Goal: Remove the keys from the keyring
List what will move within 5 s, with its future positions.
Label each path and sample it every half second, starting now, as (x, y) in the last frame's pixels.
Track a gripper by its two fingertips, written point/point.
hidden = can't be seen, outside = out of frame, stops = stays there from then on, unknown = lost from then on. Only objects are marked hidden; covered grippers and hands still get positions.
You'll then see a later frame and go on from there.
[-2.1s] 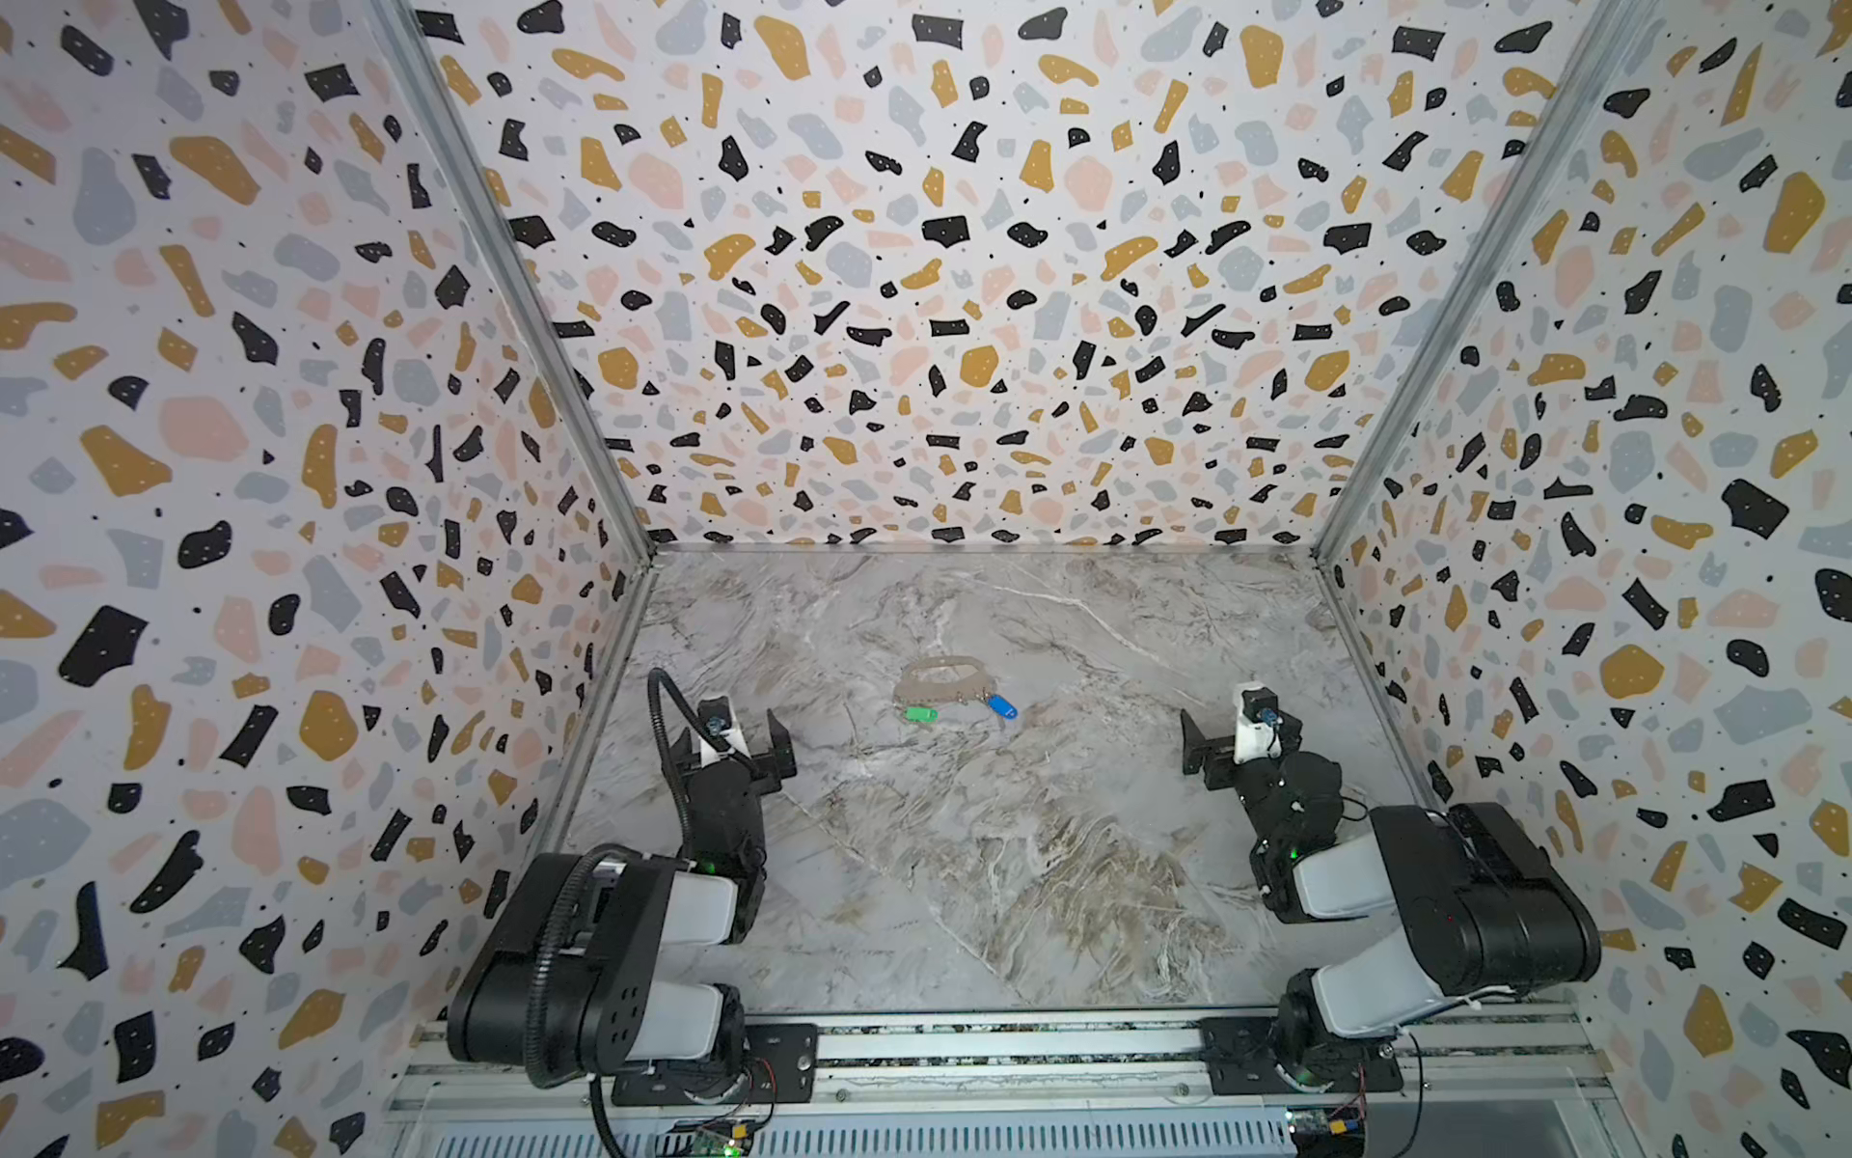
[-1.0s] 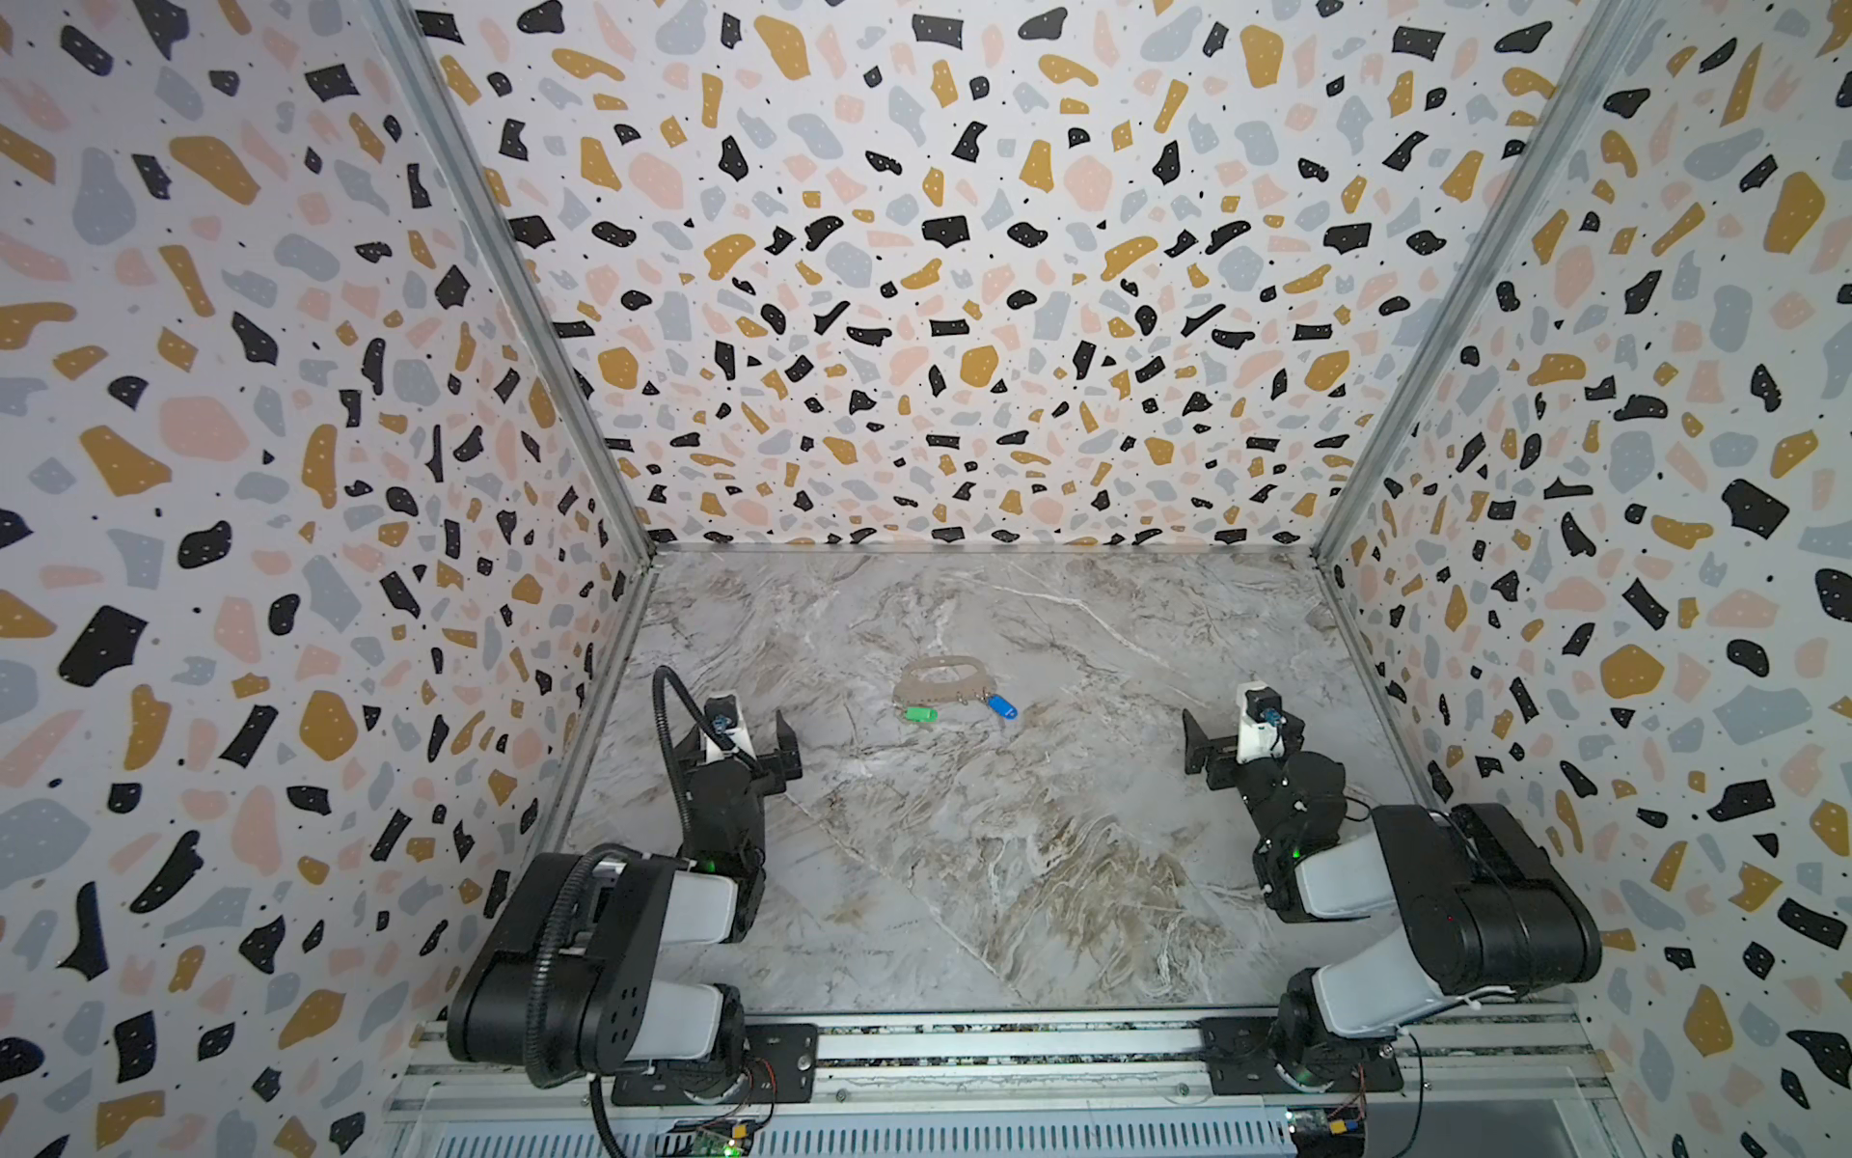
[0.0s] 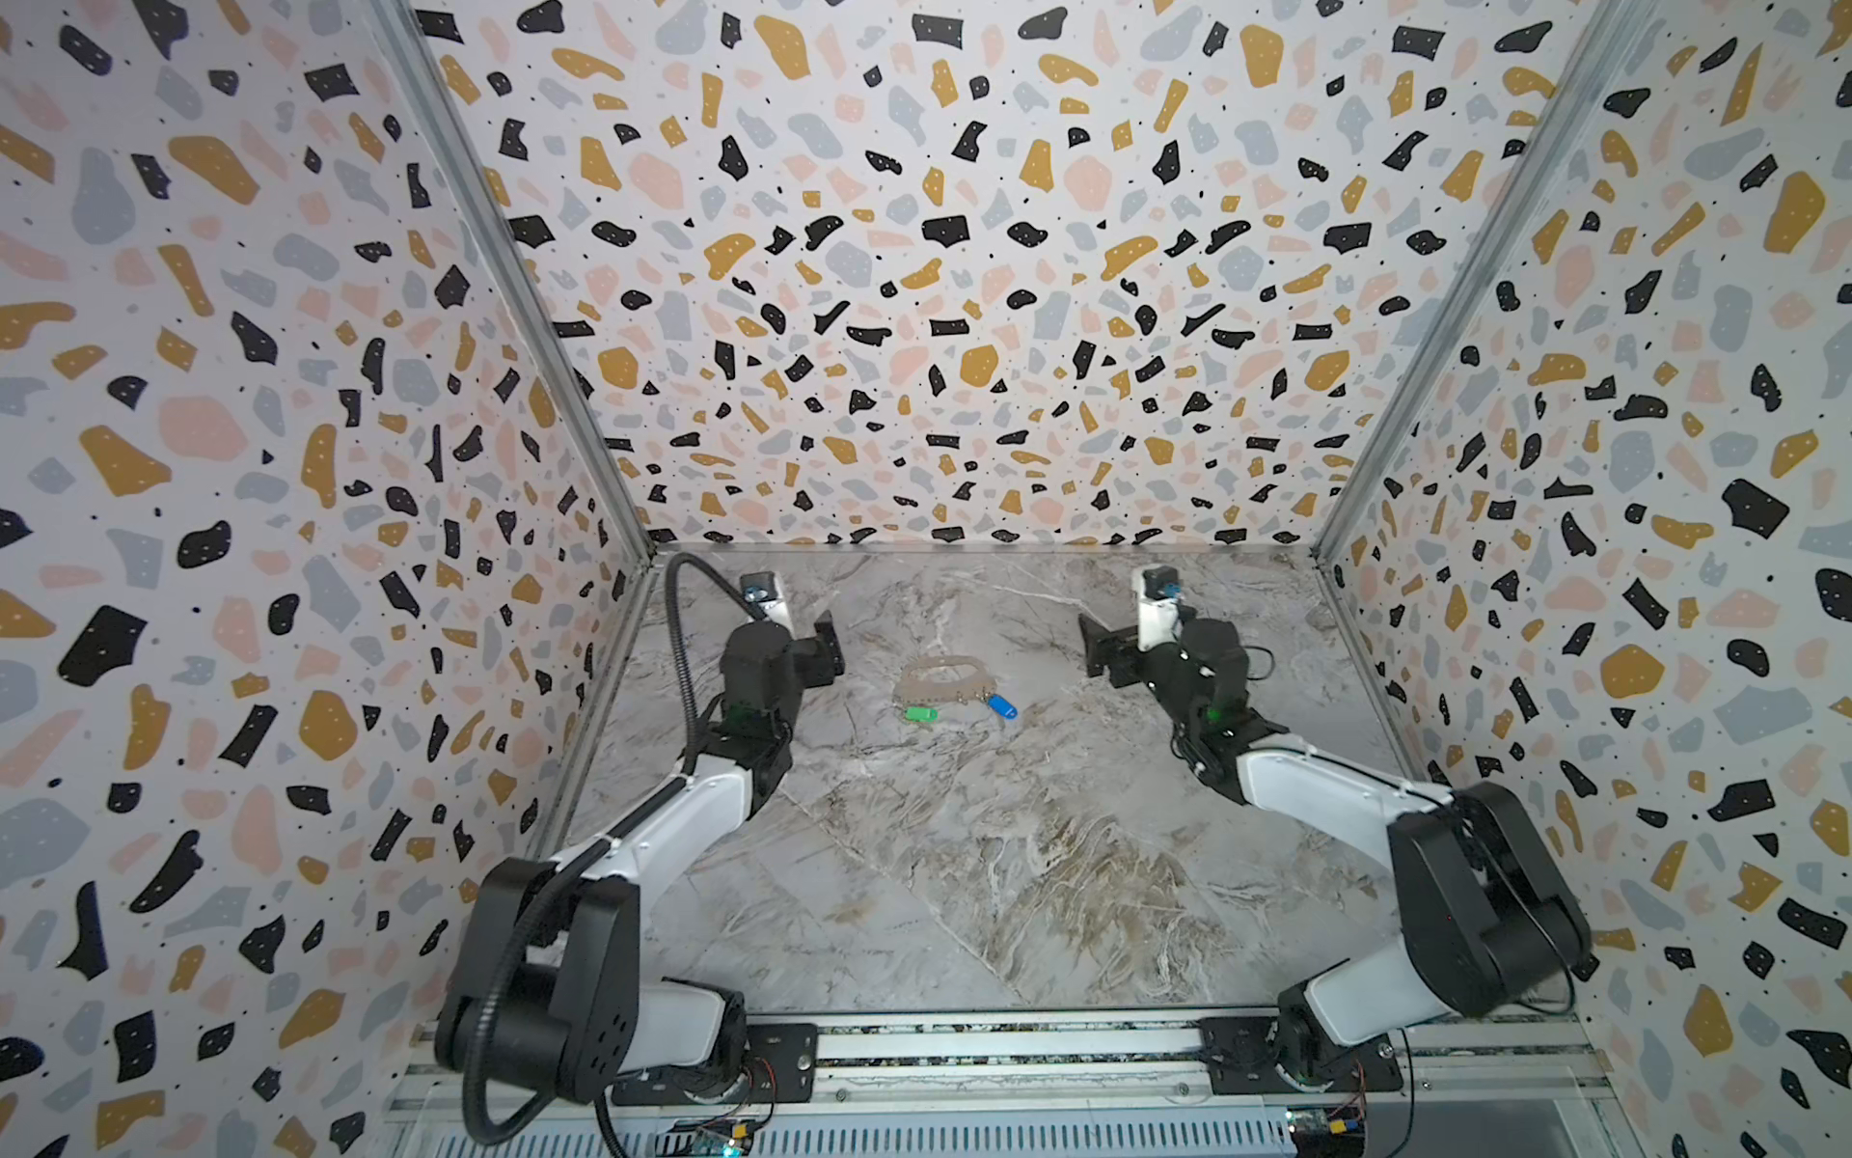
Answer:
metal keyring plate: (943, 683) (943, 683) (943, 683) (943, 683) (943, 683) (943, 683) (946, 679) (950, 674) (968, 672) (992, 679) (1002, 697)
green-tagged key: (917, 715) (917, 715) (917, 715) (917, 715) (917, 715) (917, 715) (919, 709) (922, 702) (952, 674) (982, 672) (996, 688)
blue-tagged key: (1001, 706) (1001, 706) (1001, 706) (1001, 706) (1001, 706) (1001, 706) (1001, 706) (1001, 707) (995, 719) (991, 739) (996, 754)
robot's left gripper: (773, 625)/(829, 618) (857, 681)/(884, 677) (883, 685)/(900, 681) (884, 693)/(899, 689) (889, 696)/(896, 694) (891, 697)/(897, 695) (895, 696)/(896, 695) (908, 670)/(908, 670) (962, 619)/(963, 619) (990, 637)/(990, 637) (1005, 656)/(1005, 656)
robot's right gripper: (1078, 613)/(1139, 598) (984, 668)/(1016, 657) (993, 684)/(1014, 676) (1001, 691)/(1015, 685) (1001, 688)/(1009, 685) (1002, 690)/(1007, 688) (1002, 690)/(1006, 688) (1036, 670)/(1044, 667) (1053, 615)/(1063, 607) (1040, 663)/(1047, 646) (1014, 682)/(1019, 663)

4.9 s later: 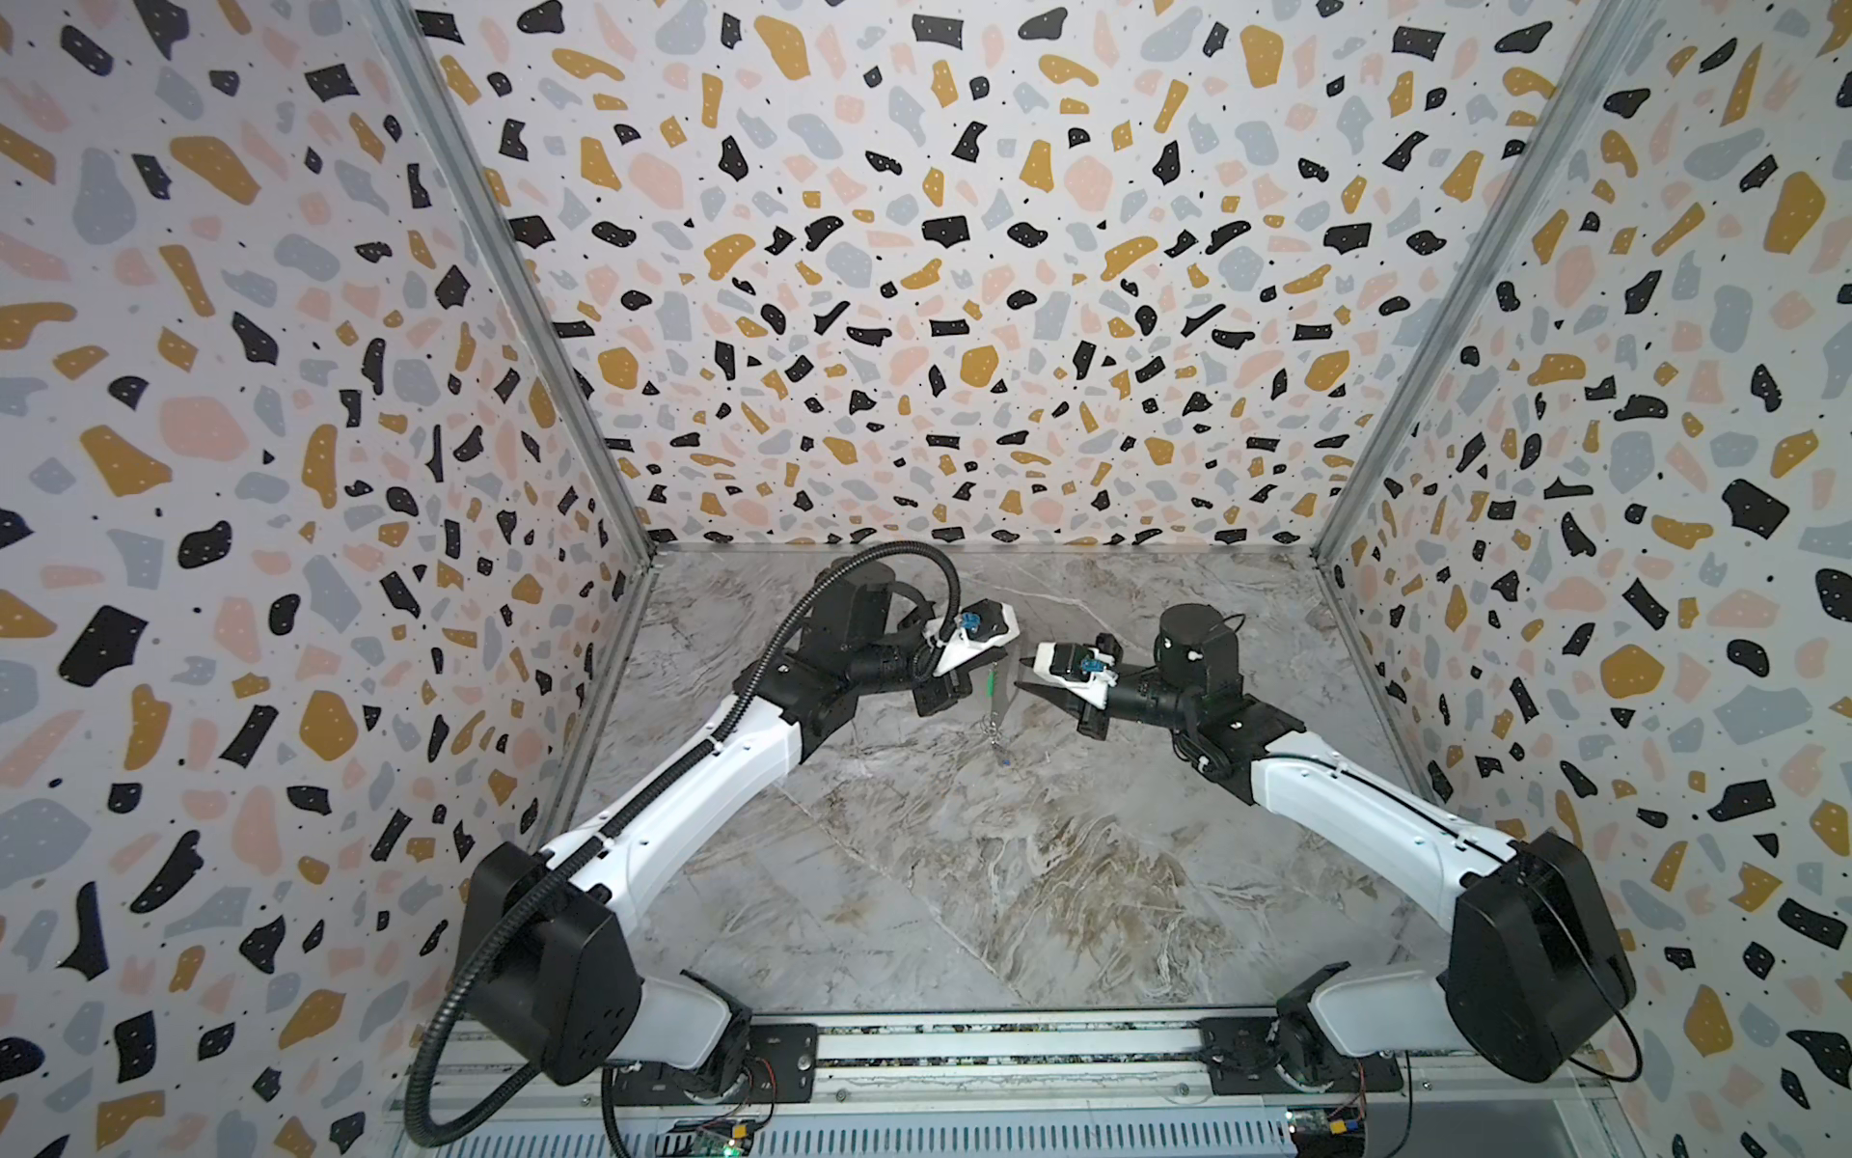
metal keyring plate: (1001, 695) (1004, 703) (1007, 706) (1007, 730) (1007, 735) (1012, 735) (1010, 724) (1001, 714) (989, 705) stops
blue-tagged key: (995, 753) (998, 761) (1001, 767) (1004, 785) (1001, 802) (1011, 809) (1006, 792) (997, 780) (988, 772) stops
robot's left gripper: (1003, 653)/(1003, 653) (1013, 667)/(1013, 667) (1017, 675)/(1017, 675) (1015, 686)/(1015, 686) (1015, 687)/(1015, 687) (1016, 690)/(1016, 690) (995, 656)/(1004, 694) (942, 648)/(964, 681) (940, 663)/(960, 689) stops
robot's right gripper: (1015, 681)/(1020, 662) (1019, 681)/(1022, 664) (1018, 680)/(1020, 671) (1017, 689)/(1018, 683) (1016, 693)/(1018, 680) (1015, 693)/(1016, 689) (1015, 689)/(1015, 689) (998, 667)/(998, 666) (986, 653)/(986, 653) stops

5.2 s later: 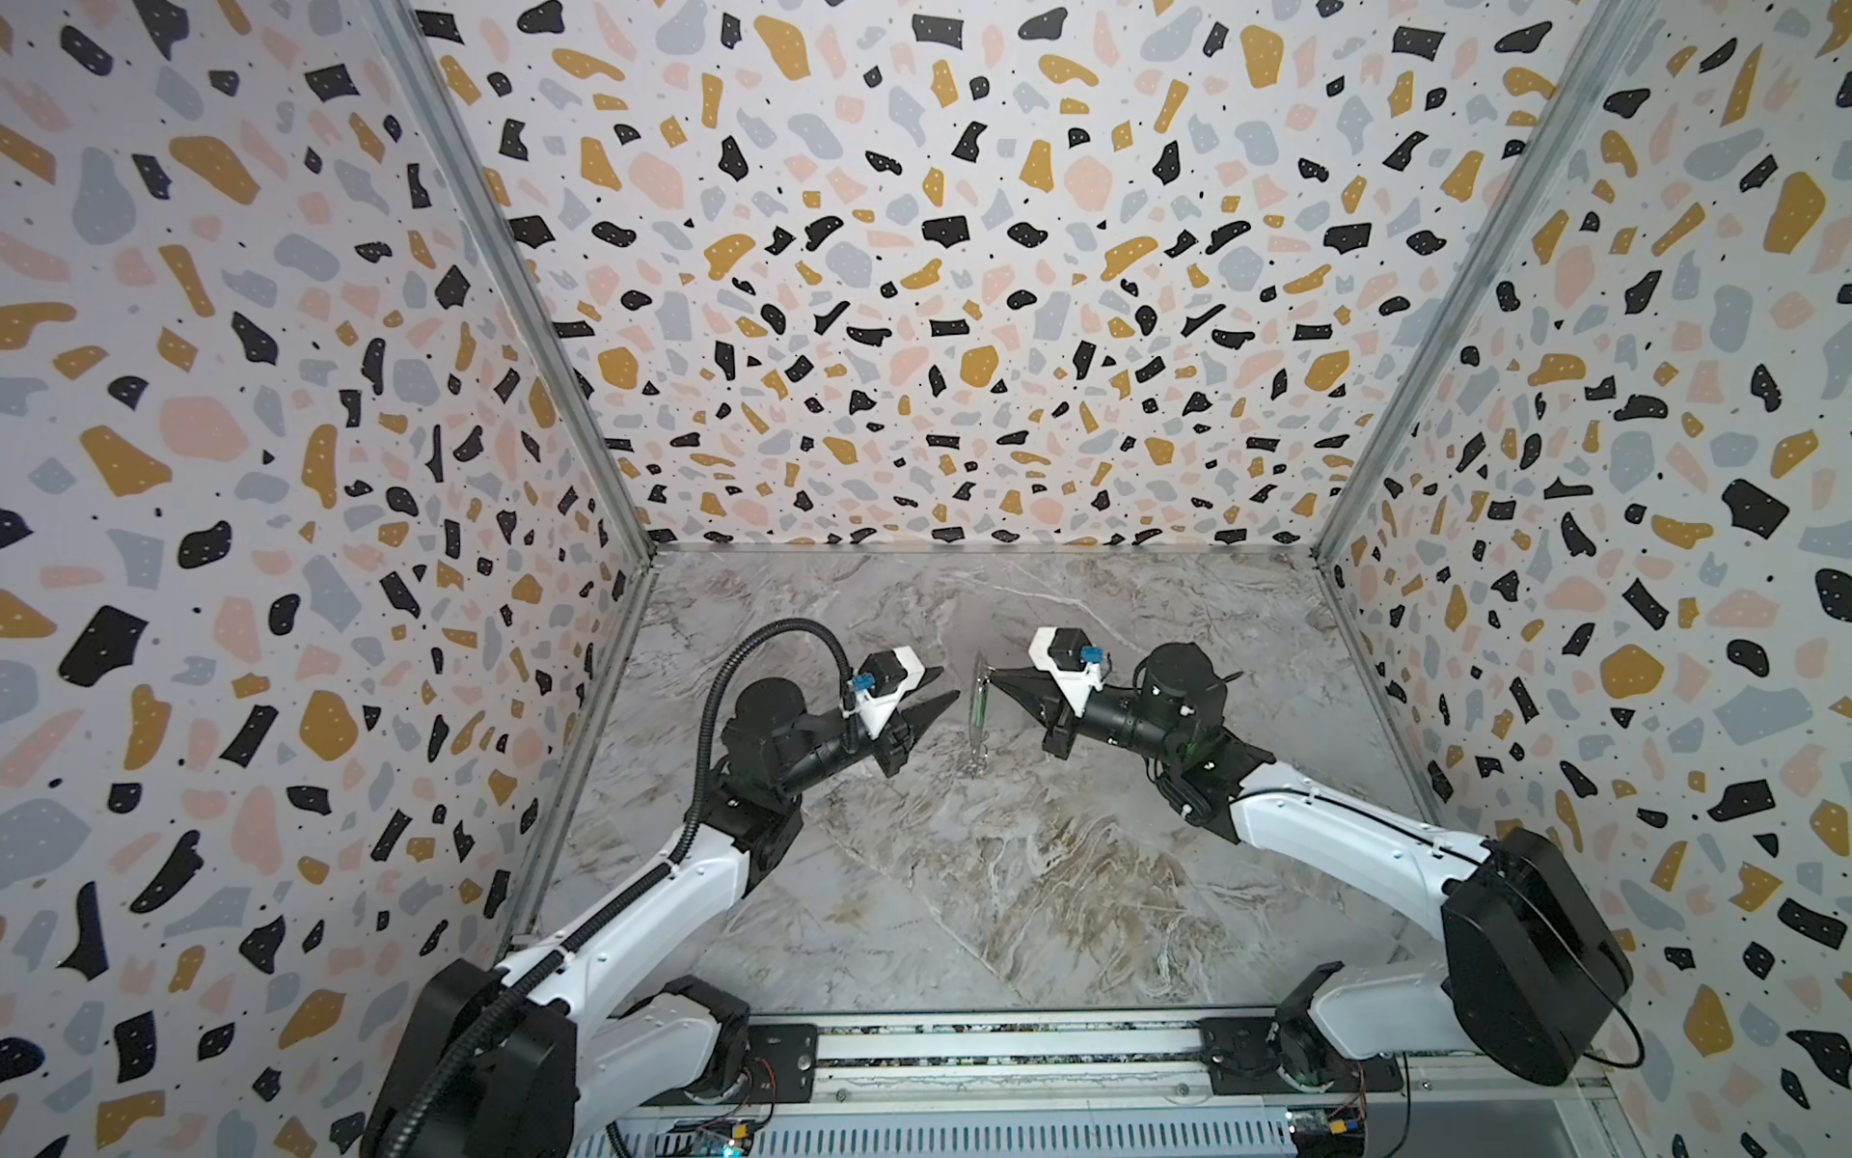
metal keyring plate: (981, 715) (996, 734) (990, 738) (981, 744) (978, 749) (984, 754) (990, 758) (984, 760) (984, 766) stops
green-tagged key: (978, 701) (981, 718) (981, 724) (976, 727) (974, 731) (979, 736) (984, 741) (978, 741) (978, 749) stops
blue-tagged key: (978, 767) (1007, 790) (998, 796) (986, 802) (982, 808) (992, 815) (1001, 822) (975, 821) stops
robot's left gripper: (942, 672)/(956, 692) (965, 673)/(971, 687) (970, 685)/(974, 697) (972, 693)/(975, 700) (973, 697)/(973, 697) (981, 707)/(981, 707) (983, 719)/(983, 720) (985, 719)/(985, 719) (986, 720)/(986, 720) (959, 696)/(967, 720) (965, 703)/(972, 726)
robot's right gripper: (990, 674)/(990, 674) (988, 691)/(988, 691) (985, 700)/(985, 700) (980, 702)/(981, 701) (1012, 691)/(1019, 667) (997, 710)/(1001, 691) (993, 715)/(995, 700) (993, 714)/(994, 708) (993, 718)/(993, 717) (997, 738)/(997, 738) (1001, 720)/(1001, 720)

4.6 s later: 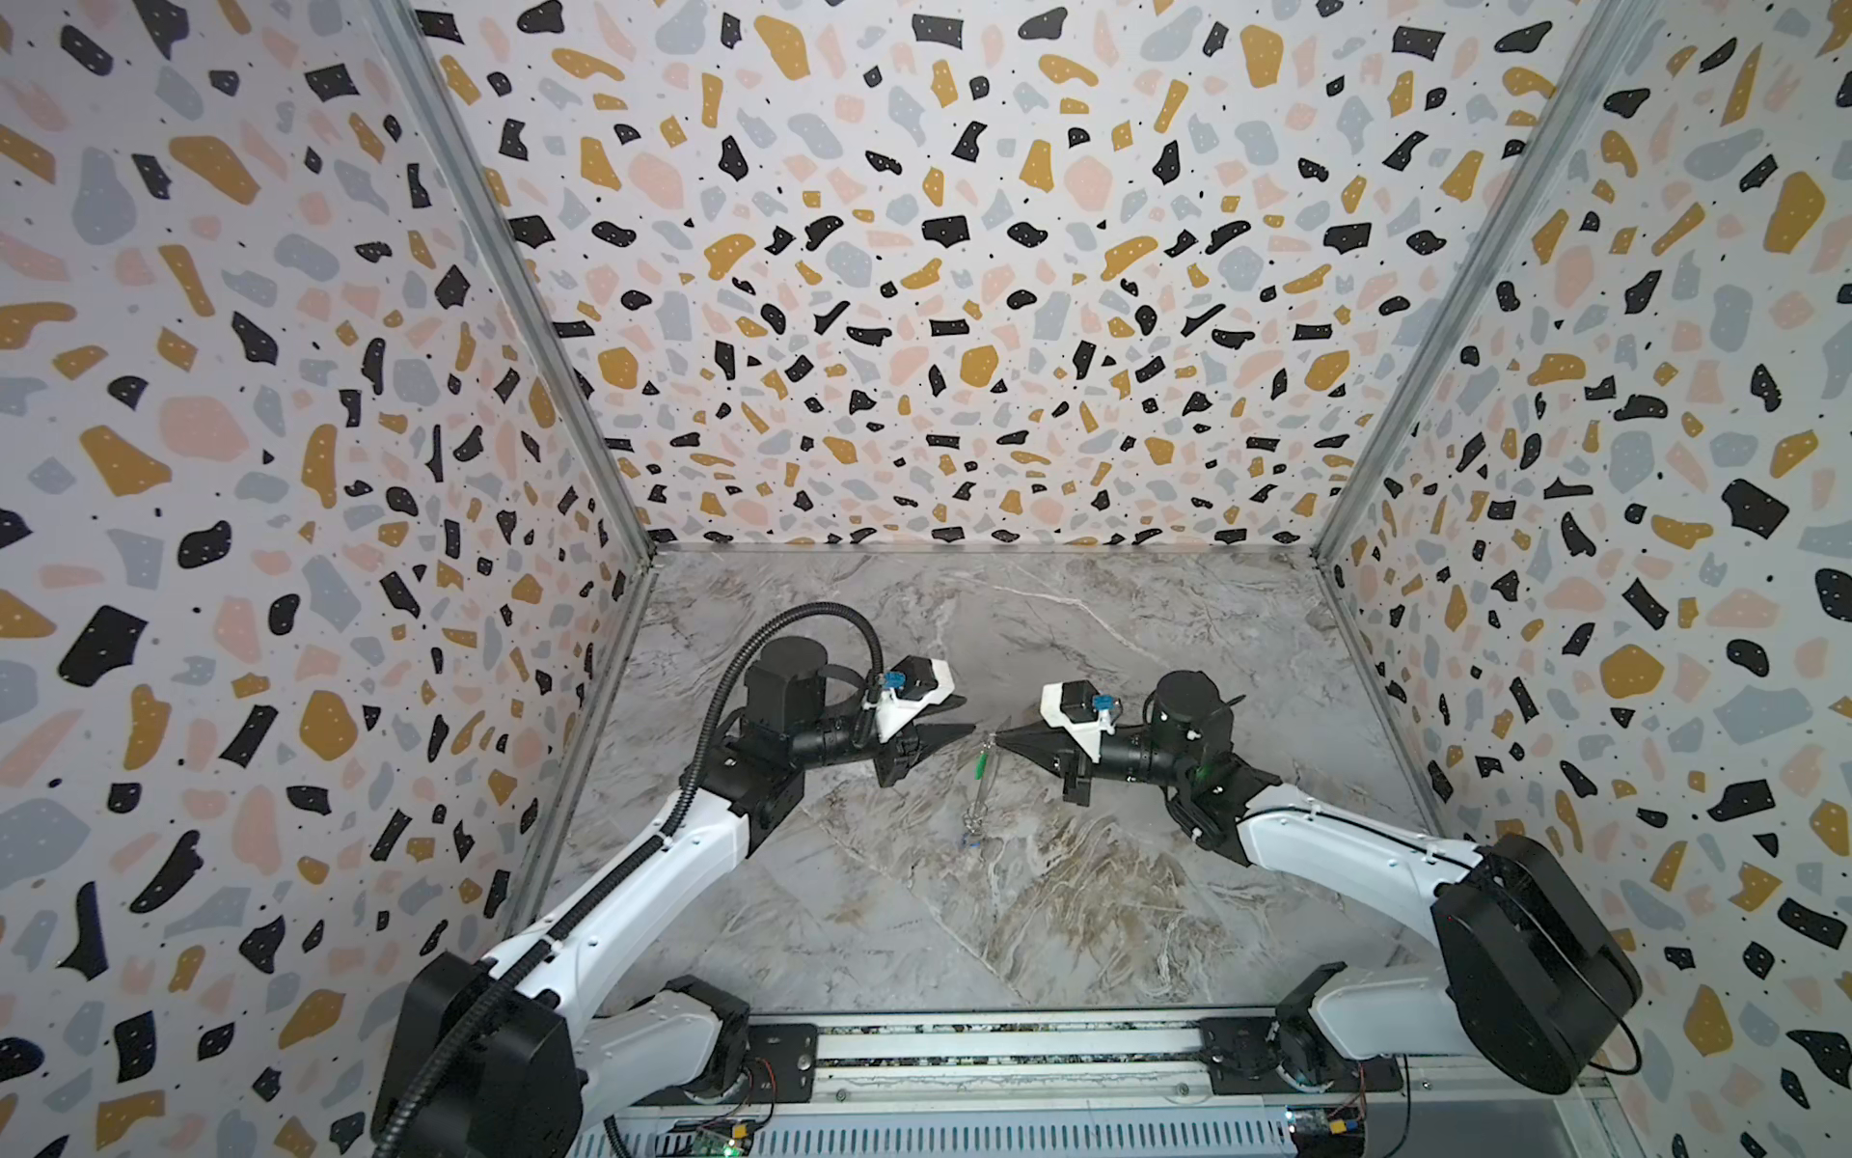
blue-tagged key: (969, 840) (973, 828) (977, 817) (983, 822) (989, 834) (995, 845) (995, 841) (1000, 827) (999, 816) (997, 819) (995, 831)
robot's left gripper: (963, 702)/(970, 726) (966, 700)/(973, 721) (985, 709)/(989, 723) (989, 719)/(989, 719) (996, 719)/(996, 719) (997, 731)/(998, 731) (1000, 729)/(1000, 729) (1000, 729)/(1000, 730) (1000, 724)/(1001, 733) (975, 723)/(979, 738) (982, 715)/(985, 729)
robot's right gripper: (998, 736)/(998, 736) (1000, 721)/(1000, 720) (999, 721)/(999, 721) (1000, 725)/(1003, 706) (1024, 709)/(1028, 690) (1007, 733)/(1009, 719) stops

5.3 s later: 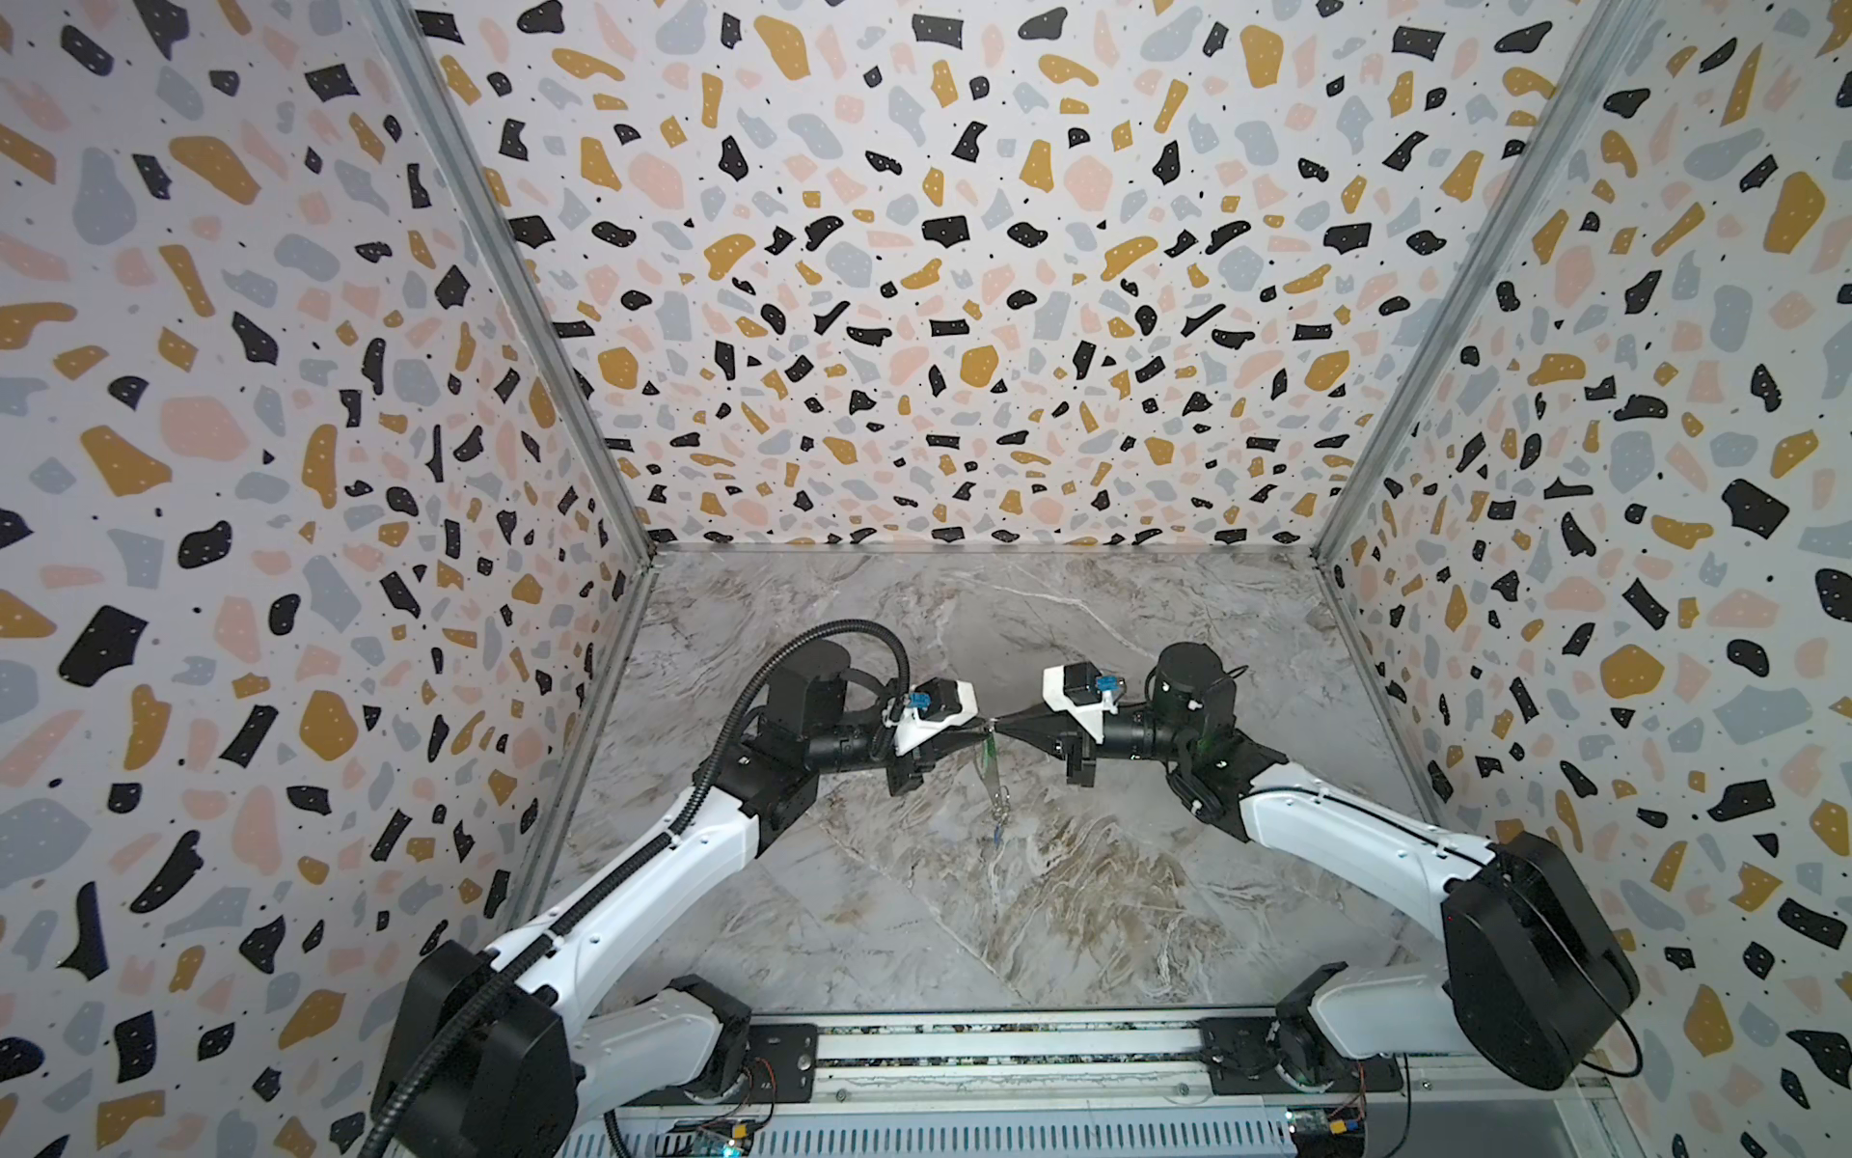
metal keyring plate: (992, 773) (984, 773) (993, 762) (1000, 760) (998, 754) (997, 730) (1004, 720) (1004, 718) (1004, 718) (999, 723) (994, 737)
green-tagged key: (990, 747) (984, 753) (986, 744) (991, 744) (994, 735) (997, 709) (1003, 703) (1001, 701) (1001, 701) (992, 706) (987, 717)
blue-tagged key: (995, 834) (981, 834) (994, 809) (1007, 806) (1001, 815) (999, 791) (1019, 779) (1022, 779) (1022, 779) (1004, 783) (1000, 793)
robot's left gripper: (982, 723)/(984, 734) (984, 727)/(984, 728) (988, 714)/(988, 714) (995, 720)/(995, 720) (996, 704)/(997, 704) (1000, 686)/(1000, 686) (1002, 675)/(1002, 675) (1004, 675)/(1004, 675) (1003, 674)/(1004, 675) (997, 676)/(997, 676) (993, 691)/(993, 691)
robot's right gripper: (995, 725)/(995, 725) (990, 731)/(990, 730) (1011, 731)/(1014, 708) (1010, 736)/(1012, 721) (998, 746)/(1004, 722) (985, 731)/(999, 709) (996, 706)/(1011, 693) (996, 703)/(1004, 697) (997, 701)/(1000, 700) (993, 720)/(1020, 698) (1036, 688)/(1049, 663)

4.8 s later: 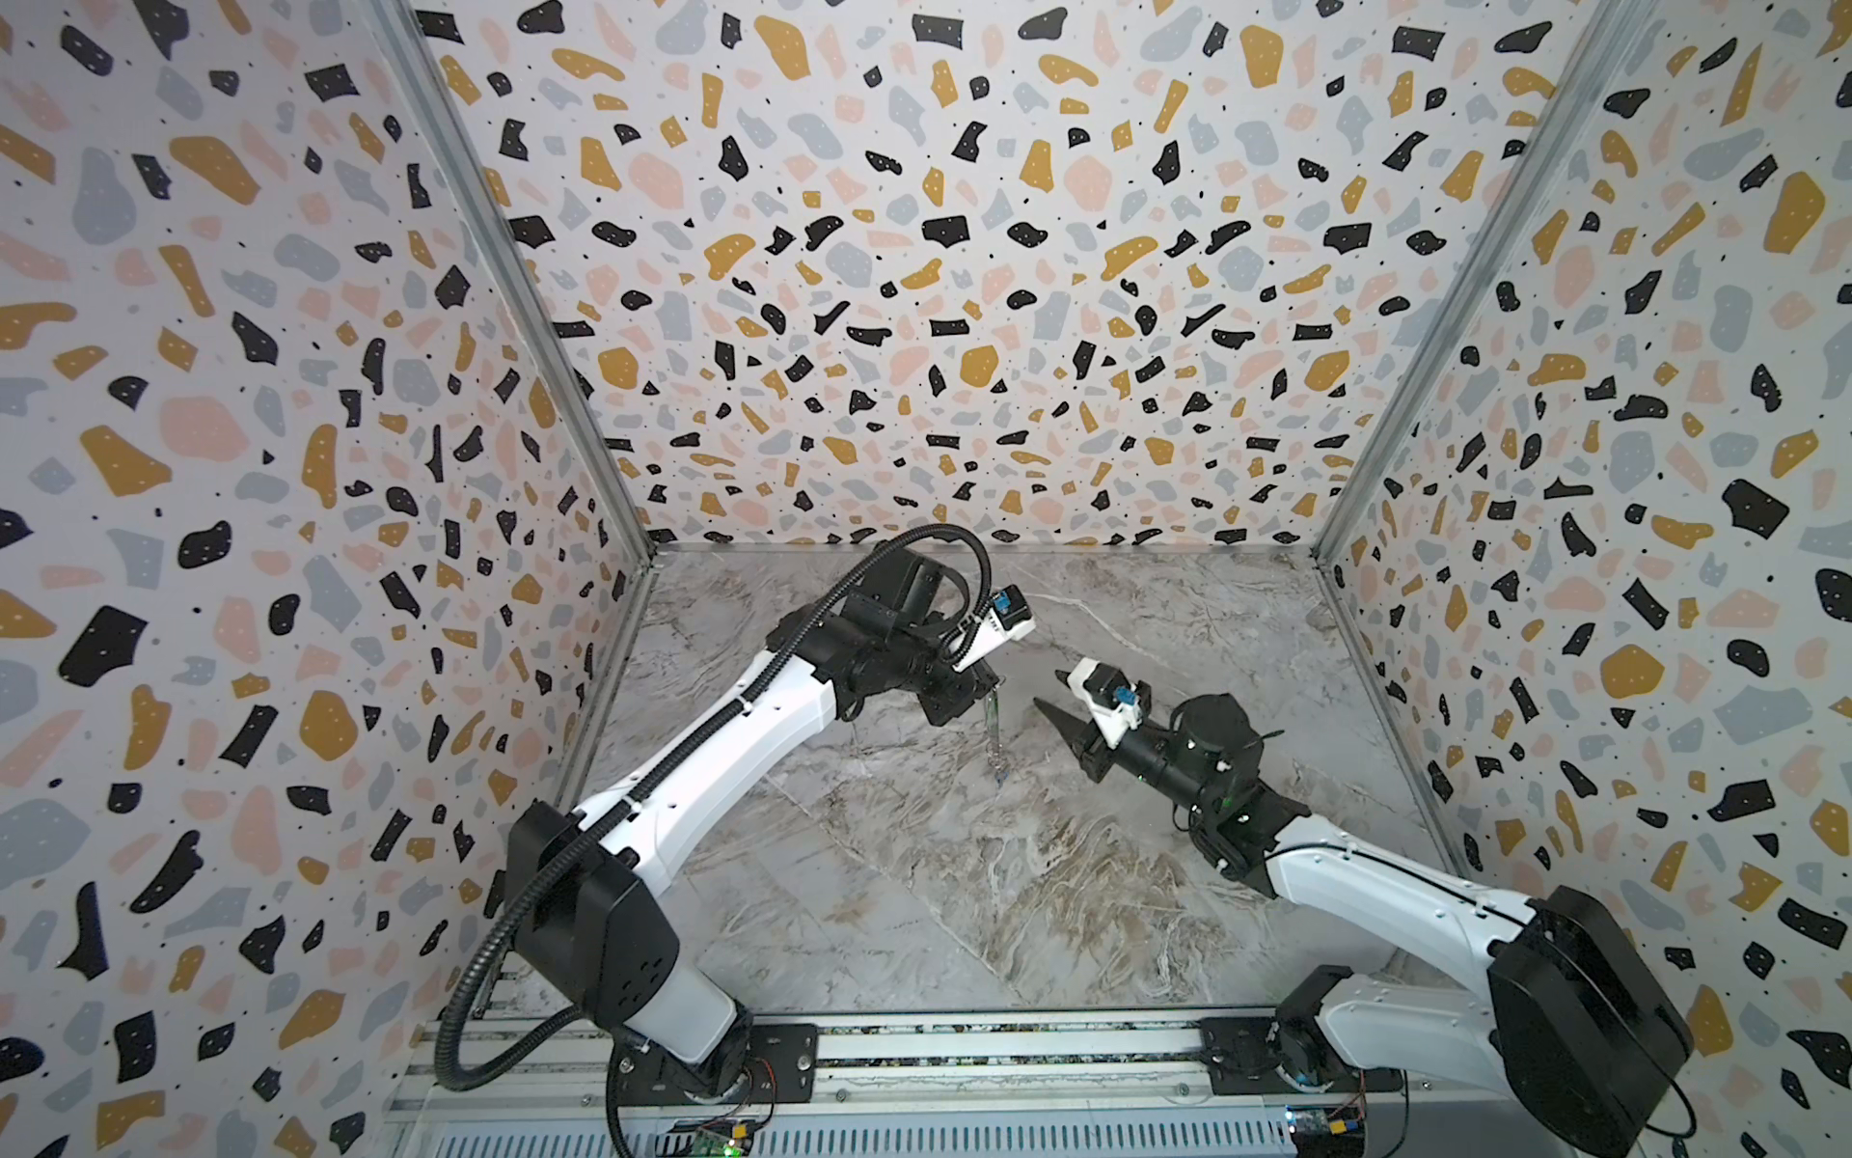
metal keyring plate: (995, 727) (992, 753) (992, 767) stops
green-tagged key: (987, 709) (987, 730) (989, 742) (985, 744) (986, 746) stops
blue-tagged key: (998, 782) (1001, 811) (996, 835) (988, 828) (987, 825) (984, 824) (985, 824) (990, 834) stops
robot's left gripper: (994, 682)/(995, 682) (990, 698)/(990, 699) (993, 709)/(993, 709) (989, 713)/(989, 714) (990, 718)/(990, 719) (993, 722)/(993, 722) (992, 724)/(992, 725) (993, 726)/(993, 726) (976, 702)/(979, 726) (977, 720)/(982, 743) (989, 726)/(991, 739)
robot's right gripper: (1032, 699)/(1051, 675) (1033, 706)/(1039, 685) (1021, 719)/(1024, 702) (1008, 722)/(1010, 712) (1007, 733)/(1008, 718) (998, 735)/(999, 724) stops

